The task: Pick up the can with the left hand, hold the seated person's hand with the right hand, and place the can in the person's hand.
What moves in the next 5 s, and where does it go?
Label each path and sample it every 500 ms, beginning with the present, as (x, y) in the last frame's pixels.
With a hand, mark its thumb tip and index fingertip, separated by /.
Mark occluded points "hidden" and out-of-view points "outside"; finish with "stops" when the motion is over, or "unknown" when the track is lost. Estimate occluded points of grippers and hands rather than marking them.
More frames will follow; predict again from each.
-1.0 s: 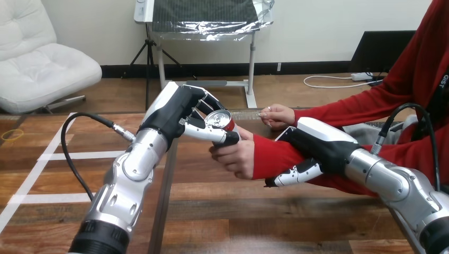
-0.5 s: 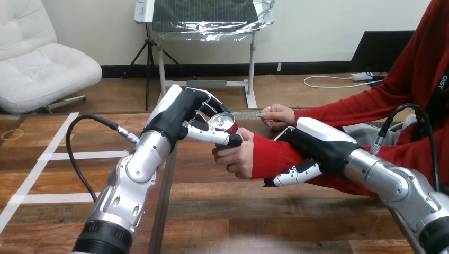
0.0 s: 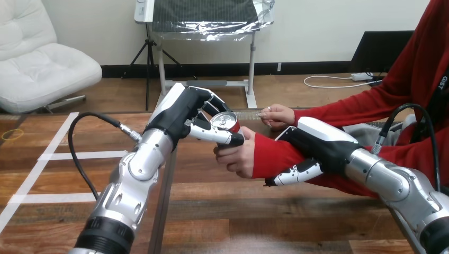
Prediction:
red and silver can: (229, 138) (231, 138) (230, 137) (229, 136) (228, 136) (228, 137) (228, 144) (226, 158) (225, 174) (233, 190) (237, 188)
left robot hand: (243, 140)/(232, 114) (245, 140)/(234, 114) (250, 134)/(241, 105) (262, 116)/(245, 82) (241, 89)/(218, 59) (205, 81)/(187, 60) (175, 85)/(167, 71) (156, 100)/(162, 89) (139, 113)/(156, 103) (131, 115)/(150, 105) (129, 115)/(150, 105)
right robot hand: (265, 182)/(265, 149) (266, 182)/(266, 148) (266, 181)/(266, 147) (265, 180)/(266, 147) (262, 180)/(265, 147) (261, 176)/(265, 147) (260, 175)/(263, 149) (258, 178)/(257, 154) (257, 182)/(251, 160) (258, 184)/(247, 161) (268, 169)/(254, 142)
human hand on the left: (239, 128)/(215, 149) (241, 127)/(216, 149) (241, 127)/(215, 149) (241, 127)/(214, 149) (241, 128)/(213, 149) (241, 128)/(214, 151) (239, 133)/(214, 158) (235, 145)/(214, 173) (232, 158)/(216, 190) (235, 172)/(226, 206) (237, 170)/(230, 205)

